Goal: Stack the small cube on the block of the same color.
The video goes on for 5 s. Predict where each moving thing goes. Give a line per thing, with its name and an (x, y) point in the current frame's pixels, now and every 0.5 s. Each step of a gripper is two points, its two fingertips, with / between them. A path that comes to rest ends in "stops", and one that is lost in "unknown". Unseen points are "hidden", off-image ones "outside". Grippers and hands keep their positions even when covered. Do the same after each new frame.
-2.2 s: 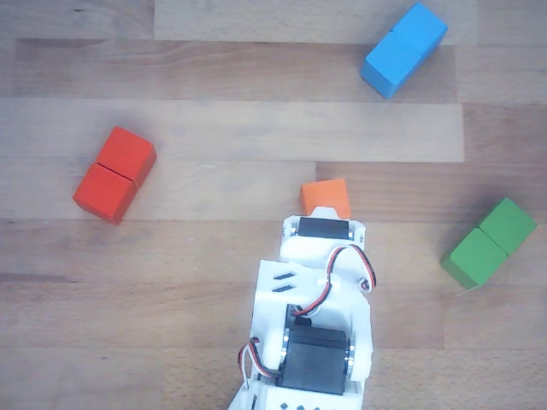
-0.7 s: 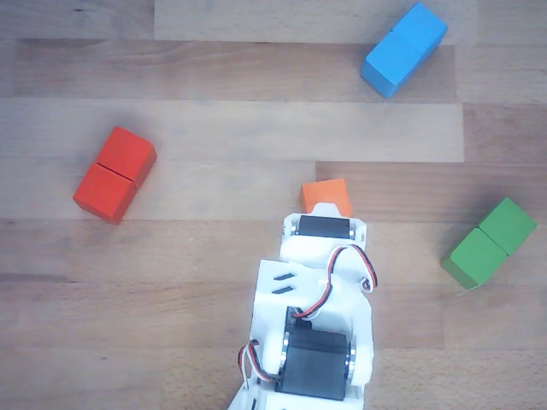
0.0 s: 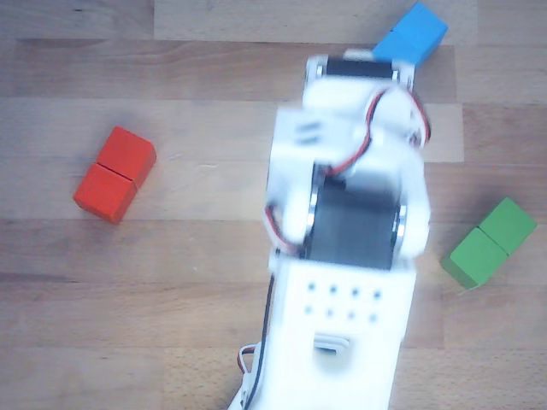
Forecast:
white robot gripper: (357, 56)/(355, 77) (357, 77)/(355, 97) (361, 160)/(359, 178) (397, 169)/(393, 187) (335, 158)/(334, 177) (323, 155)/(323, 174) (356, 159)/(354, 177) (315, 157)/(315, 175) (324, 157)/(323, 175) (349, 158)/(347, 176) (362, 161)/(359, 178)

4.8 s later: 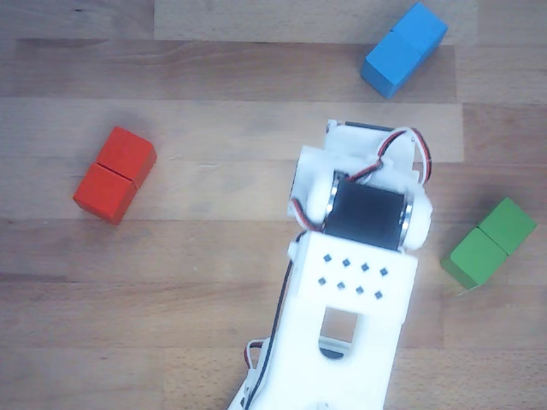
white robot gripper: (364, 159)/(361, 176) (360, 163)/(356, 180) (353, 195)/(350, 211) (326, 199)/(325, 214) (318, 201)/(317, 216) (331, 206)/(329, 222) (347, 212)/(344, 227) (336, 210)/(334, 225) (326, 208)/(324, 224) (323, 208)/(322, 223) (330, 208)/(328, 224)

